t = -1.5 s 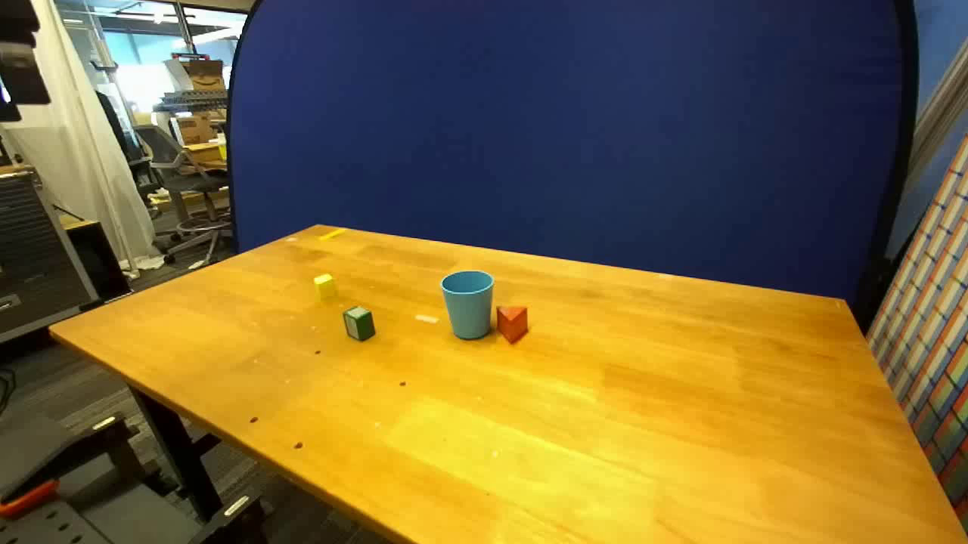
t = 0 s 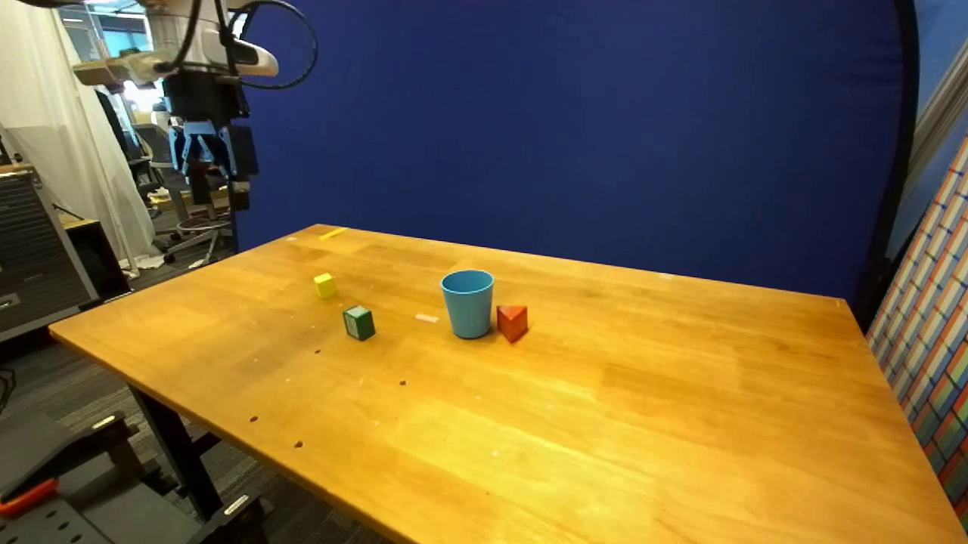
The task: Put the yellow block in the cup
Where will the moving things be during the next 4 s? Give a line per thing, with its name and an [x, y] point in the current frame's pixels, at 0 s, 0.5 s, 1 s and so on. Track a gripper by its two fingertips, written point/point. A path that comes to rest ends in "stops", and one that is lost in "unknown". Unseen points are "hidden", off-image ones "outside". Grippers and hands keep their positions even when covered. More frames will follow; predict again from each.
yellow block: [325, 286] [325, 286] [325, 286] [331, 283] [361, 272] [391, 261] [419, 252] [443, 252] hidden
gripper: [241, 210]/[205, 205] [300, 247]/[264, 242] [334, 271]/[303, 263] [332, 291]/[309, 280] [330, 291]/[323, 286] [377, 258]/[372, 254] [421, 260]/[420, 255] [449, 260]/[447, 255] [436, 257]/[430, 247]

